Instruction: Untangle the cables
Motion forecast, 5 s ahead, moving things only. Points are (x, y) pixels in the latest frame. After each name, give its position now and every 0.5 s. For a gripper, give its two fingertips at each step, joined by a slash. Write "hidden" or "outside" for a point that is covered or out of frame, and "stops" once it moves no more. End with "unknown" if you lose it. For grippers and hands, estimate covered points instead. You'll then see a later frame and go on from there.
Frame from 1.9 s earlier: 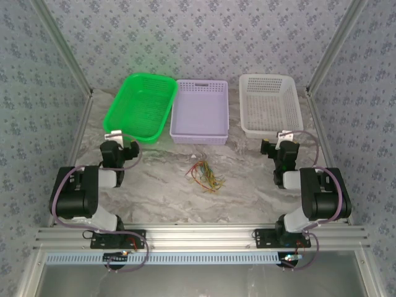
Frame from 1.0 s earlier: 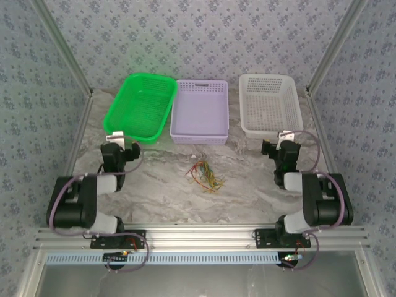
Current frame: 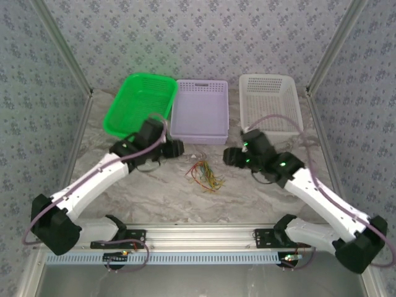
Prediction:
red cable: (197, 173) (197, 173) (196, 172) (195, 169) (194, 164) (192, 158) (196, 154) (199, 155) stops
multicoloured cable bundle: (207, 176) (207, 175) (206, 174) (205, 170) (202, 164) (199, 157) (205, 157) (208, 161) stops
robot's left gripper: (170, 148)/(181, 147) (175, 177)/(185, 174) (174, 174)/(186, 170) (184, 160)/(197, 149) (195, 156)/(199, 152) (193, 148)/(194, 148) (196, 145)/(197, 144) (203, 146)/(204, 145) (203, 148)/(204, 148) (189, 145)/(199, 143) (188, 155)/(194, 155)
robot's right gripper: (227, 154)/(241, 155) (206, 183)/(219, 180) (210, 180)/(211, 180) (208, 171)/(209, 171) (207, 172)/(208, 171) (208, 163)/(210, 162) (222, 147)/(235, 146) (206, 155)/(215, 156) (209, 153)/(209, 153) (213, 156)/(213, 156) (213, 160)/(214, 160)

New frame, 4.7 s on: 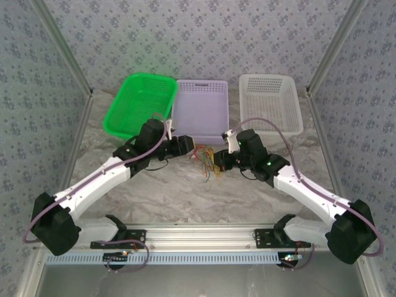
red cable: (201, 152) (201, 157) (201, 161) (201, 162) (203, 160) (203, 157) (204, 154) (200, 154) (182, 158) (178, 157) (177, 156)
multicoloured cable bundle: (210, 161) (211, 164) (212, 168) (214, 168) (216, 168) (229, 166) (244, 164) (254, 170) stops
robot's left gripper: (186, 147)/(194, 144) (183, 159)/(191, 160) (182, 164)/(191, 168) (185, 163)/(193, 168) (189, 160)/(189, 160) (171, 156)/(171, 157) (159, 157)/(160, 157) (153, 160)/(153, 160) (154, 164)/(155, 164) (150, 169)/(151, 169) (149, 170)/(150, 170)
robot's right gripper: (213, 157)/(213, 157) (213, 161)/(213, 161) (212, 162)/(212, 162) (212, 164)/(212, 164) (216, 163)/(216, 162) (231, 154)/(232, 154) (249, 150)/(249, 150) (258, 161)/(258, 161) (258, 163)/(258, 163) (241, 152)/(253, 153) (197, 182)/(206, 175)

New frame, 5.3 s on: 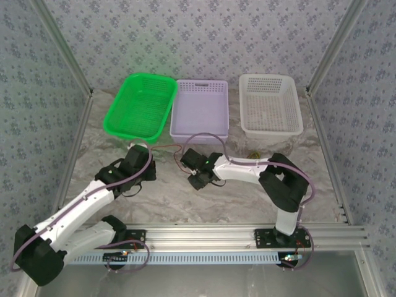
red cable: (175, 155) (175, 154) (175, 154) (176, 148) (171, 137) (189, 124) (204, 117) (188, 107) (164, 94) (139, 81) (128, 82)
robot's left gripper: (150, 167)/(150, 167) (150, 165)/(150, 165) (150, 164)/(150, 164) (150, 161)/(150, 161) (137, 130)/(137, 130) (140, 137)/(140, 137) (143, 141)/(143, 141) (153, 147)/(154, 147) (132, 112)/(132, 112) (117, 79)/(117, 79) (121, 76)/(121, 75)
robot's right gripper: (196, 182)/(203, 177) (199, 184)/(205, 177) (202, 180)/(210, 172) (200, 178)/(203, 175) (210, 181)/(210, 181) (233, 150)/(233, 149) (267, 119)/(268, 119) (244, 109)/(244, 109) (214, 110)/(222, 105) (215, 129)/(227, 123) (216, 142)/(227, 137)

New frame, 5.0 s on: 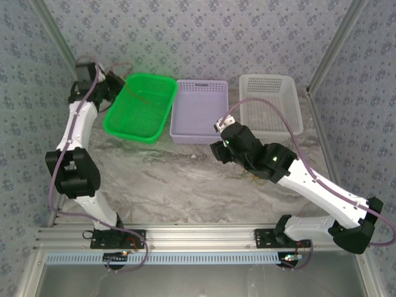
red cable: (128, 82) (131, 96) (140, 124) (139, 125) (137, 125) stops
multicoloured cable bundle: (253, 168) hidden hidden hidden hidden (253, 168) hidden (253, 168) (253, 168) (239, 164) (225, 162)
green plastic basket: (140, 107) (140, 107) (140, 107) (140, 108) (140, 108) (141, 110) (141, 114) stops
robot's left gripper: (123, 83)/(123, 83) (134, 120)/(135, 119) (145, 122)/(148, 119) (116, 123)/(125, 114) (101, 137)/(110, 128) (113, 144)/(120, 136) (120, 151)/(127, 143) (117, 139)/(126, 130) (166, 155)/(177, 151) (177, 155)/(186, 152) (197, 153)/(204, 152)
robot's right gripper: (215, 144)/(227, 138) (210, 151)/(221, 145) (208, 152)/(219, 146) (210, 155)/(221, 149) (211, 160)/(222, 154) (212, 159)/(223, 154) (222, 157)/(234, 153) (259, 163)/(269, 167) (253, 162)/(259, 165) (243, 156)/(243, 156) (222, 153)/(222, 153)

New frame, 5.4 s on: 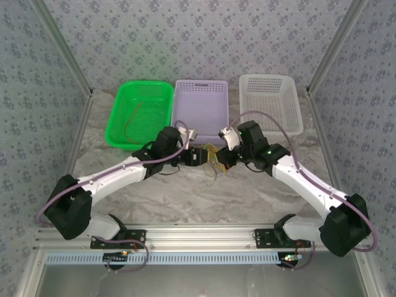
multicoloured cable bundle: (214, 161) (214, 161) (213, 161) (212, 159) (213, 156) (216, 157) (223, 156) (228, 154) (234, 152) (241, 151) (241, 155)
robot's left gripper: (202, 155)/(209, 156) (206, 155)/(206, 155) (204, 156)/(205, 156) (204, 155)/(204, 155) (204, 152)/(205, 152) (210, 155)/(211, 155) (212, 160)/(213, 160) (220, 166)/(221, 166) (206, 168)/(210, 171) (210, 173)/(211, 174) (222, 175)/(224, 176)
robot's right gripper: (216, 155)/(216, 155) (218, 154)/(218, 154) (221, 145)/(221, 144) (218, 148)/(229, 141) (226, 147)/(235, 161) (221, 141)/(219, 160) (234, 132)/(235, 133) (236, 132)/(238, 133) (244, 133)/(245, 133) (254, 140)/(255, 141) (255, 145)/(256, 147)

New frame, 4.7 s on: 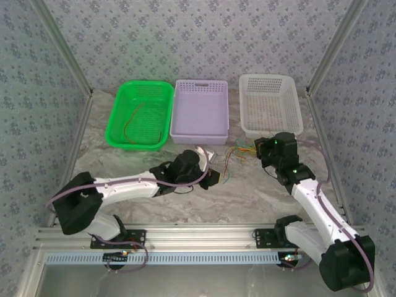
multicoloured cable bundle: (241, 153) (240, 155) (240, 155) (240, 155) (240, 155) (242, 156) (246, 158) (253, 161) (258, 163) (254, 163) (250, 163)
robot's left gripper: (219, 175)/(221, 176) (224, 176)/(226, 178) (224, 177)/(225, 178) (224, 175)/(225, 175) (226, 174)/(228, 176) (227, 175)/(227, 175) (222, 175)/(222, 175) (208, 170)/(208, 170) (203, 177)/(203, 178) (226, 179)/(231, 184) (232, 181)/(232, 182)
robot's right gripper: (255, 142)/(255, 143) (255, 147)/(255, 148) (255, 145)/(255, 146) (255, 145)/(255, 146) (254, 145)/(254, 147) (256, 146)/(256, 147) (263, 146)/(263, 147) (273, 149)/(274, 150) (268, 154)/(269, 156) (261, 153)/(261, 154) (259, 153)/(260, 154)

